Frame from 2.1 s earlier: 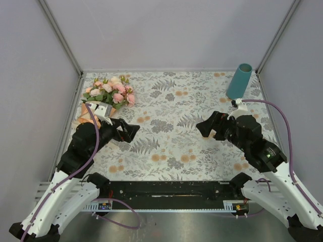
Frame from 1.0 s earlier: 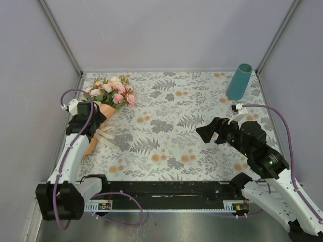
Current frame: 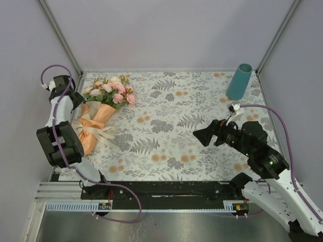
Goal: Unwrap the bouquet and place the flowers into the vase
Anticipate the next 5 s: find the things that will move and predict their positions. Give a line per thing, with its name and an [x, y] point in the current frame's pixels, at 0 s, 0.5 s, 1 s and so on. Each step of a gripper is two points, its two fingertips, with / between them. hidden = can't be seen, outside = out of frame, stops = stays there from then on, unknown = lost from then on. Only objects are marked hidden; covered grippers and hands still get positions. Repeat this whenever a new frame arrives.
bunch of pink flowers: [108, 97] [109, 97] [120, 95] [124, 95] stops
orange wrapping paper: [91, 127] [92, 127] [119, 128] [129, 128] stops
cream ribbon: [94, 133] [96, 133] [121, 130] [130, 129] [133, 129] [133, 129] [133, 129] [133, 129] [132, 129] stops
robot's left gripper: [71, 111]/[79, 103] [84, 116]/[84, 116] [105, 122]/[106, 121] [112, 117]/[116, 112] [108, 122]/[118, 112] [110, 127]/[121, 116] [112, 128]/[122, 117] [112, 129]/[123, 118] [112, 129]/[122, 118] [112, 131]/[122, 119] [115, 131]/[124, 121]
robot's right gripper: [193, 132]/[206, 128] [195, 131]/[208, 126] [189, 135]/[202, 133] [175, 132]/[183, 130] [157, 125]/[163, 123] [146, 124]/[152, 123] [143, 126]/[148, 126] [139, 128]/[144, 127] [142, 135]/[144, 135] [143, 131]/[143, 131] [137, 135]/[137, 135]

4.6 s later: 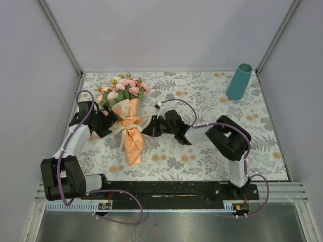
bunch of pink flowers: [124, 94] [124, 94] [124, 94] [125, 96] [126, 98] [127, 99] [129, 100] [130, 102] stops
orange wrapping paper: [130, 129] [130, 129] [130, 129] [135, 130] [138, 131] [140, 131] [144, 131] [148, 131] [147, 133] stops
cream ribbon: [130, 130] [129, 131] [130, 132] [133, 135] [135, 137] [137, 136] [141, 136] [144, 136] stops
robot's left gripper: [112, 131]/[122, 119] [116, 130]/[124, 120] [116, 128]/[123, 120] [115, 127]/[122, 119] [115, 127]/[123, 118] [117, 129]/[121, 124] [114, 128]/[118, 123] [112, 130]/[118, 122] [121, 127]/[125, 118] [137, 119]/[141, 114] [138, 129]/[142, 125]
robot's right gripper: [142, 132]/[142, 132] [136, 133]/[136, 133] [135, 133]/[135, 133] [136, 131]/[136, 131] [138, 131]/[138, 131] [138, 130]/[138, 130] [143, 123]/[143, 123] [146, 123]/[146, 123] [142, 126]/[142, 126] stops

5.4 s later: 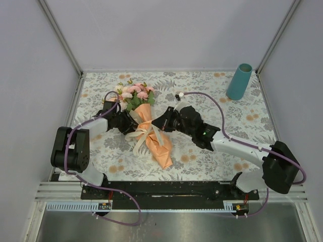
orange wrapping paper: [150, 134] [151, 134] [150, 129] [150, 126] stops
cream ribbon: [145, 134] [155, 127] [163, 122] [165, 121] [166, 124] [167, 129] [166, 133] [165, 134] [164, 132] [161, 129] [156, 128]
robot's left gripper: [135, 130]/[139, 126] [134, 131]/[138, 127] [134, 127]/[139, 123] [132, 121]/[138, 117] [131, 122]/[138, 118] [125, 115]/[134, 109] [143, 133]/[153, 131] [152, 131]/[159, 131] [153, 129]/[153, 129] [129, 124]/[129, 124] [105, 126]/[116, 118]
robot's right gripper: [153, 122]/[153, 122] [176, 107]/[176, 107] [209, 97]/[209, 97] [223, 96]/[223, 96] [237, 87]/[237, 87] [204, 103]/[209, 103] [193, 112]/[202, 112] [197, 114]/[204, 114] [199, 115]/[207, 115] [188, 116]/[194, 116] [159, 118]/[164, 120]

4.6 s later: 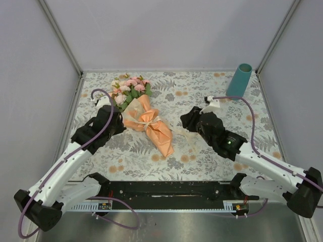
cream ribbon: [159, 128] [155, 128] [152, 129] stops
robot's left gripper: [122, 124]/[122, 124] [105, 120]/[118, 111] [124, 111]/[133, 104] [131, 113]/[137, 108] [132, 115]/[138, 110] [131, 116]/[137, 111] [131, 116]/[137, 111] stops
robot's right gripper: [182, 116]/[187, 117] [154, 119]/[158, 120] [142, 120]/[146, 122] [147, 123]/[150, 124] [145, 122]/[150, 123] [146, 121]/[149, 123] [149, 123]/[149, 123] [149, 122]/[149, 122] [147, 123]/[148, 124] [146, 119]/[147, 119] [144, 123]/[148, 124]

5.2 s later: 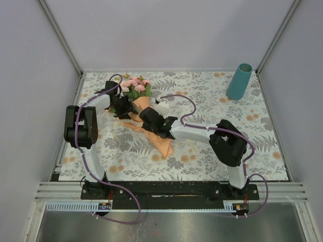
cream ribbon: [152, 129] [152, 129] [152, 128] [152, 131] [159, 132] [177, 122] [200, 109] [217, 111] [231, 124] [238, 133] [235, 130]
robot's left gripper: [131, 118]/[137, 114] [131, 118]/[137, 114] [131, 118]/[137, 114] [130, 118]/[136, 114] [129, 119]/[136, 115] [129, 119]/[136, 115] [129, 119]/[136, 115] [128, 118]/[135, 114] [121, 109]/[131, 103] [125, 110]/[140, 104] [121, 124]/[137, 120]
robot's right gripper: [145, 123]/[149, 124] [144, 123]/[148, 124] [147, 124]/[147, 124] [148, 122]/[148, 122] [151, 120]/[151, 120] [170, 104]/[170, 104] [230, 79]/[230, 79] [299, 43]/[299, 43] [294, 38]/[294, 38] [243, 91]/[243, 91] [239, 123]/[239, 123]

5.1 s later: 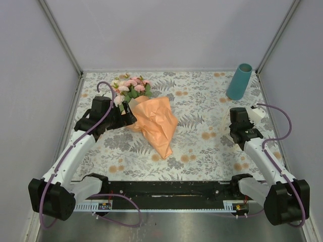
orange wrapping paper: [151, 123] [151, 123] [151, 123] [151, 123] [150, 123] [147, 126] [144, 128] stops
robot's left gripper: [120, 124]/[136, 119] [117, 124]/[132, 119] [116, 123]/[132, 118] [115, 122]/[131, 117] [115, 122]/[131, 117] [115, 121]/[131, 116] [109, 108]/[126, 102] [112, 118]/[128, 113] [112, 131]/[123, 127] [100, 129]/[109, 124] [118, 116]/[128, 112]
robot's right gripper: [238, 125]/[241, 128] [229, 114]/[239, 121] [187, 115]/[195, 120] [175, 117]/[181, 122] [171, 120]/[175, 125] [164, 122]/[166, 123] [137, 144]/[142, 143] [135, 154]/[142, 150] [143, 142]/[151, 137] [141, 135]/[152, 128] [144, 132]/[146, 130]

